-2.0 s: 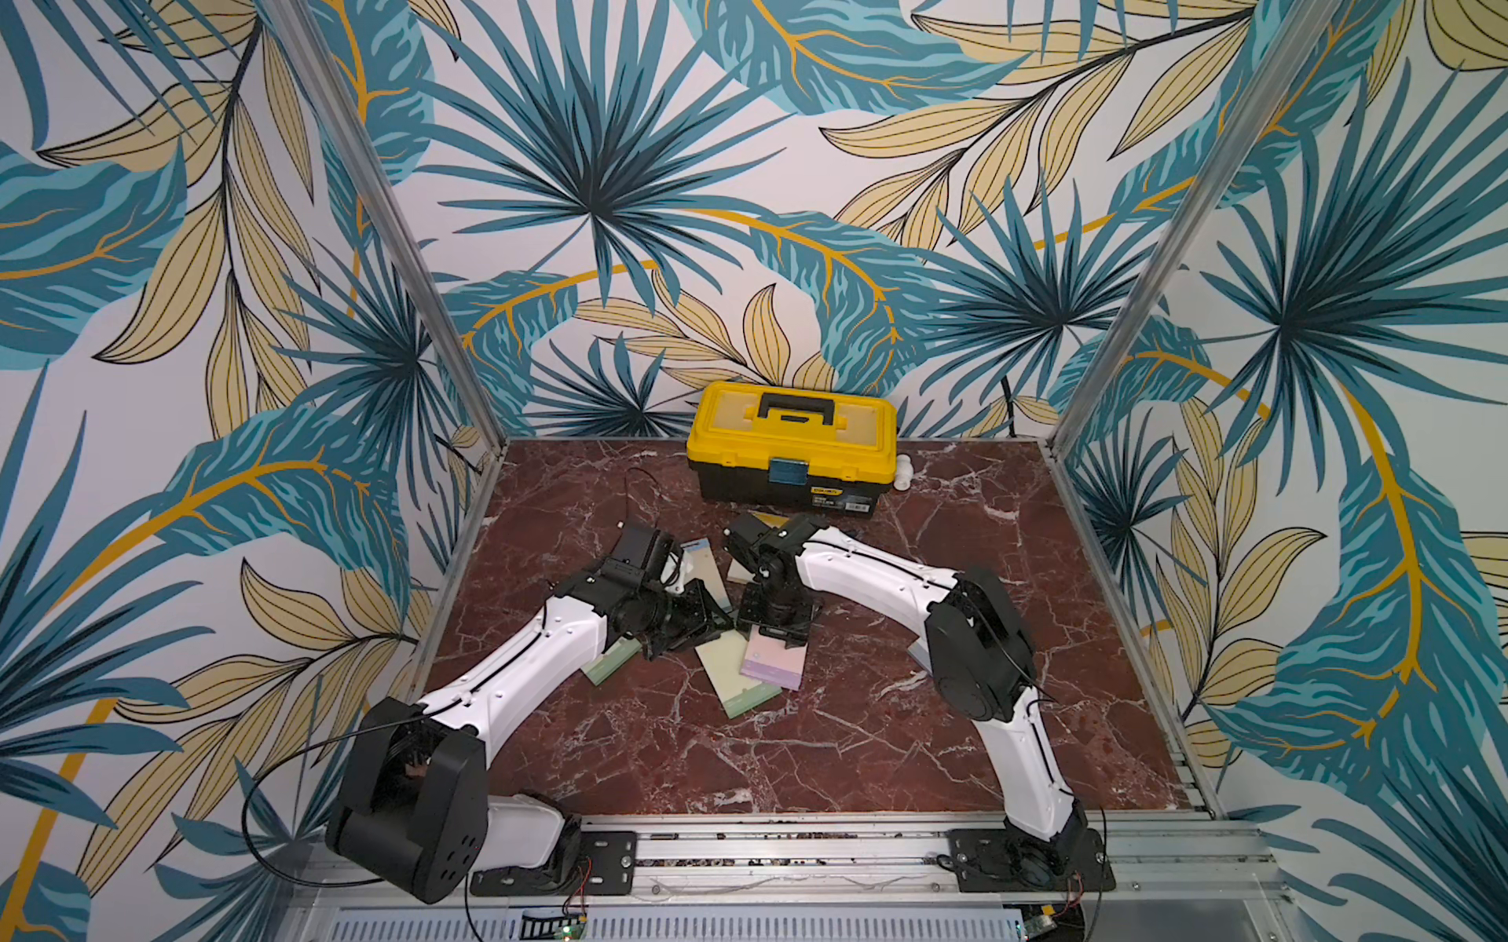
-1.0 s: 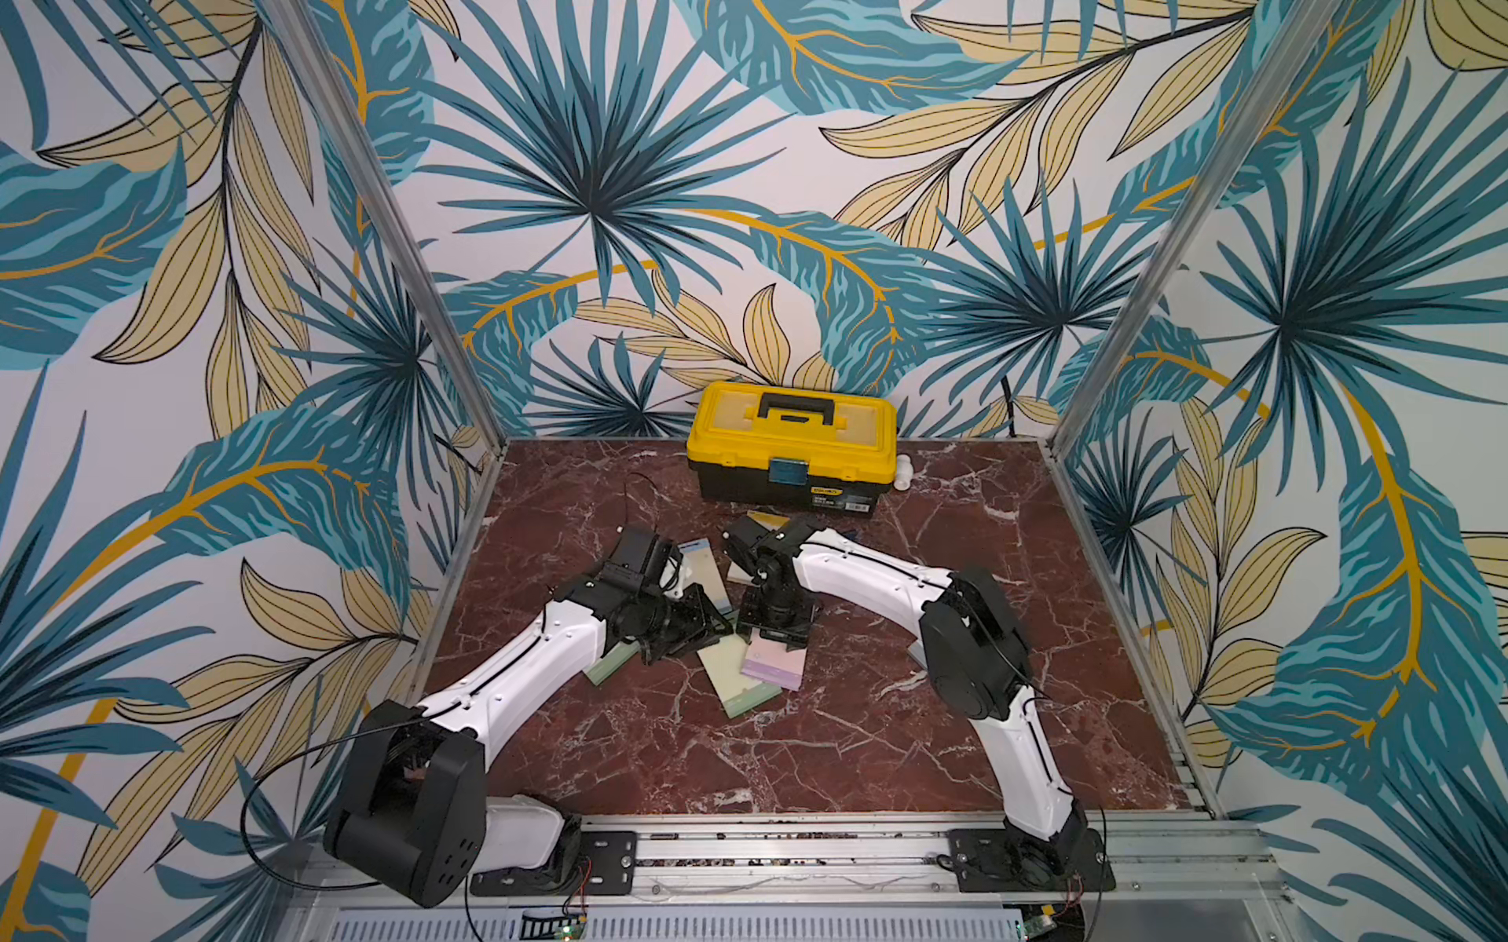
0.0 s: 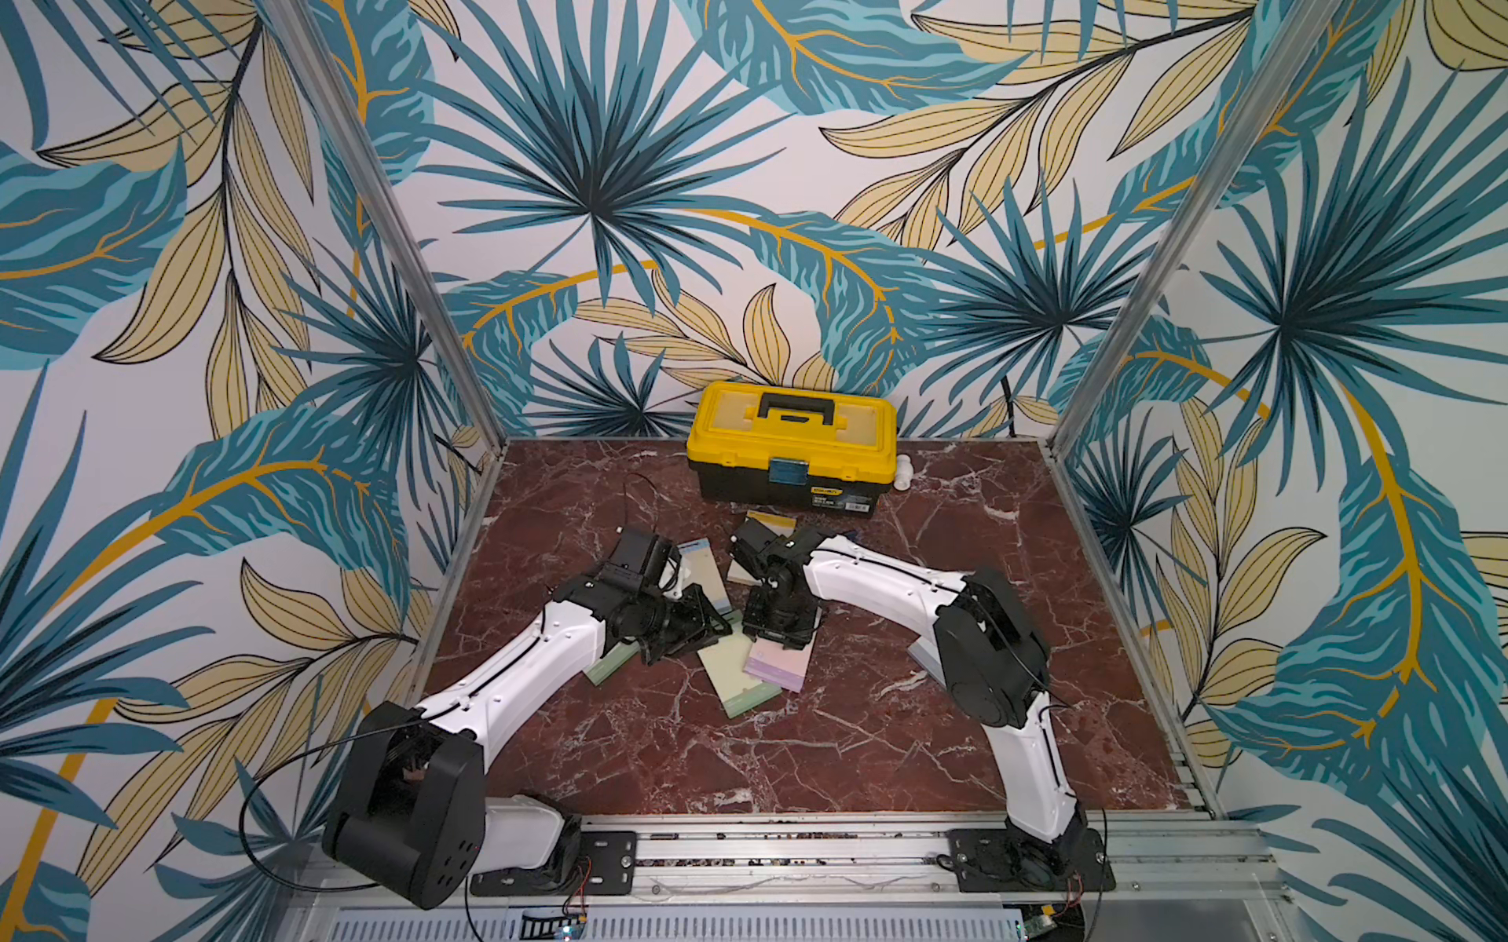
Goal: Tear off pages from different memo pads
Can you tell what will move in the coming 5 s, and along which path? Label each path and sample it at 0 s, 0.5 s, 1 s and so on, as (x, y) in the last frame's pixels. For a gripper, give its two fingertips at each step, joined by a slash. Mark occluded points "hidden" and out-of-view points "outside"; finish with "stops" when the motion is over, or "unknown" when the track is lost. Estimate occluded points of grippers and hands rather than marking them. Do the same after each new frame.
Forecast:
left gripper: (721, 641)/(733, 629) (721, 643)/(733, 631) (721, 645)/(733, 633) (725, 647)/(738, 635) (734, 647)/(749, 636) (739, 620)/(757, 610) (744, 617)/(762, 607) (761, 636)/(778, 624) stops
right gripper: (747, 633)/(787, 648) (752, 633)/(792, 645) (754, 633)/(795, 645) (761, 632)/(800, 644) (783, 632)/(817, 647) (796, 627)/(827, 642) (804, 630)/(833, 646) (815, 636)/(841, 652) (825, 641)/(839, 659) (820, 638)/(832, 657) (816, 635)/(825, 654)

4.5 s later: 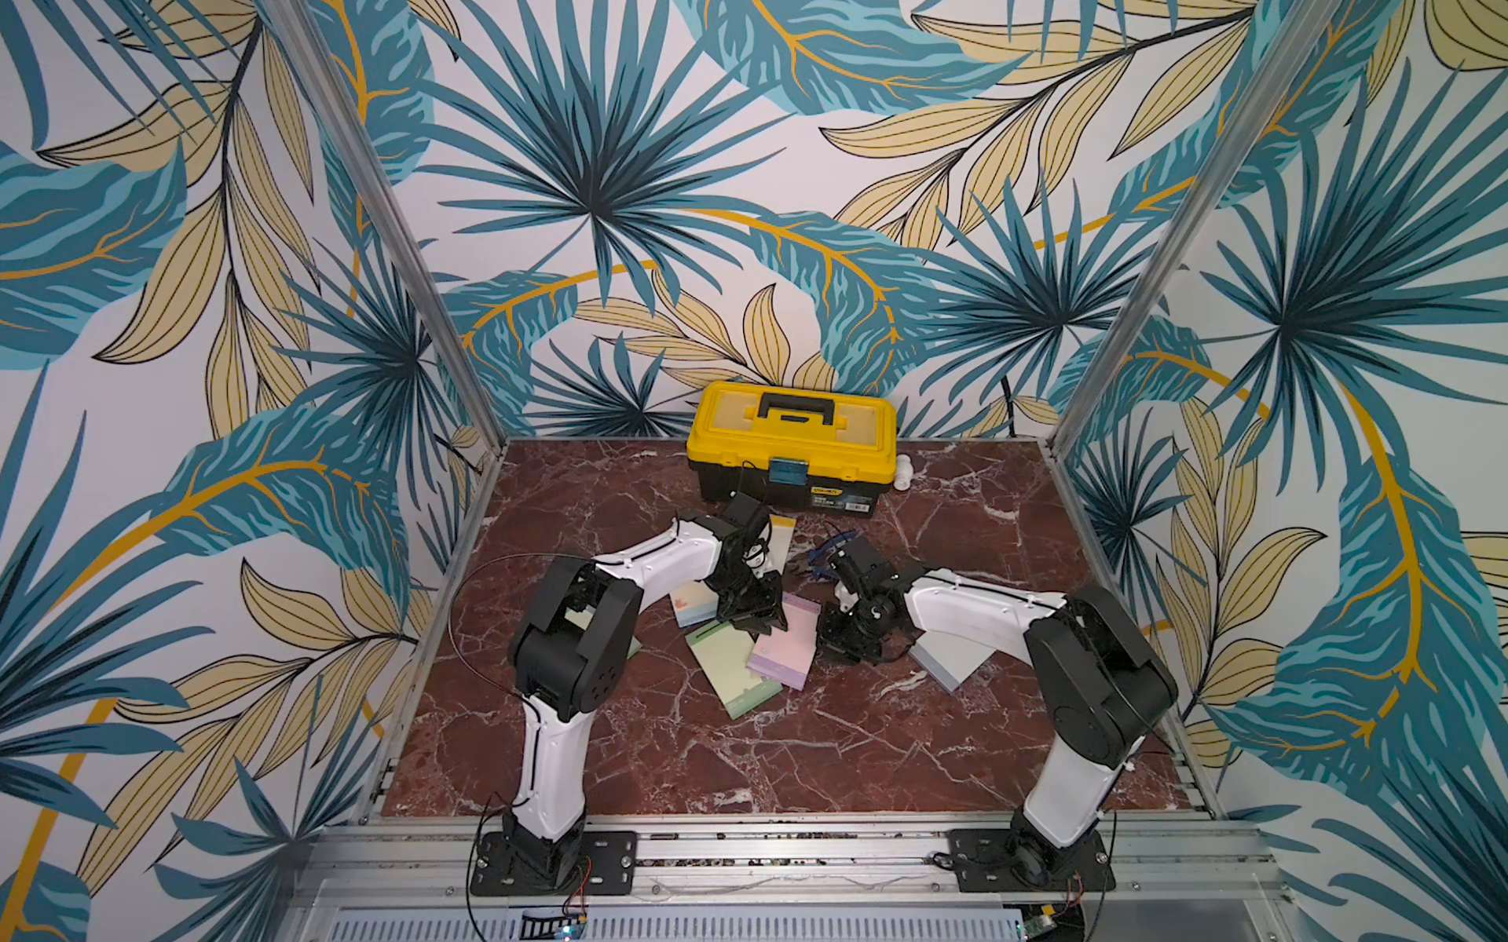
right gripper: (820, 638)/(832, 657) (816, 635)/(825, 654) (813, 633)/(819, 652) (810, 632)/(811, 651) (806, 632)/(803, 652) (794, 625)/(813, 651) stops

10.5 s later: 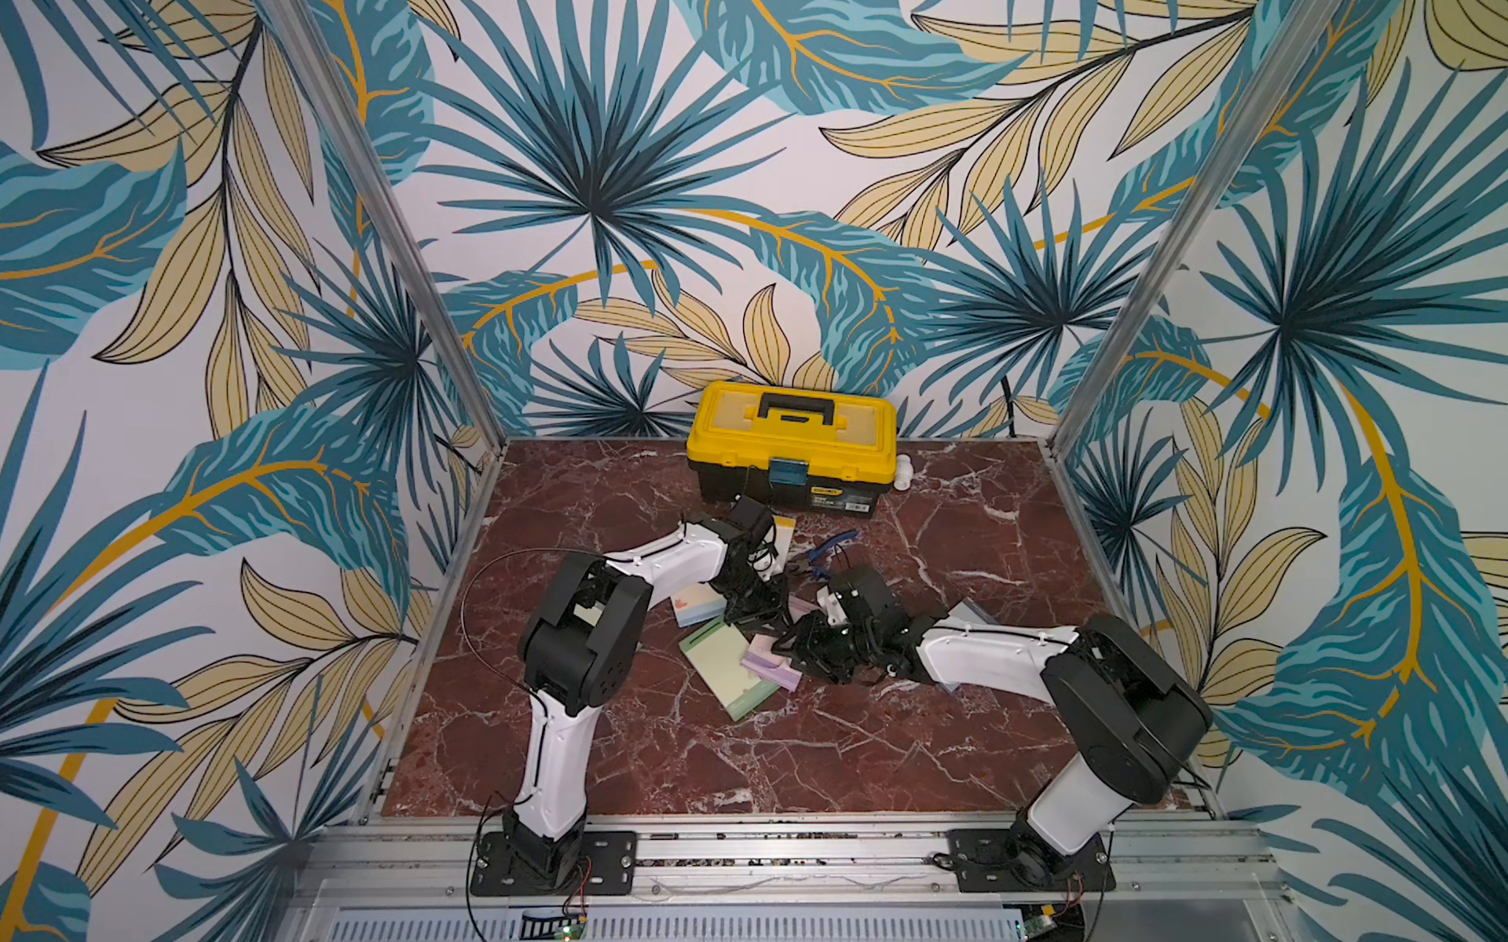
left gripper: (773, 636)/(792, 629) (775, 638)/(794, 629) (769, 640)/(788, 633) (768, 671)/(787, 670) stops
right gripper: (773, 648)/(789, 664) (779, 658)/(787, 668) (780, 659)/(787, 669) (786, 661)/(795, 671) (789, 655)/(798, 669) (790, 652)/(800, 668) (791, 649)/(804, 667) (792, 645)/(808, 664) (792, 643)/(808, 662) (792, 643)/(808, 660) (799, 635)/(814, 646)

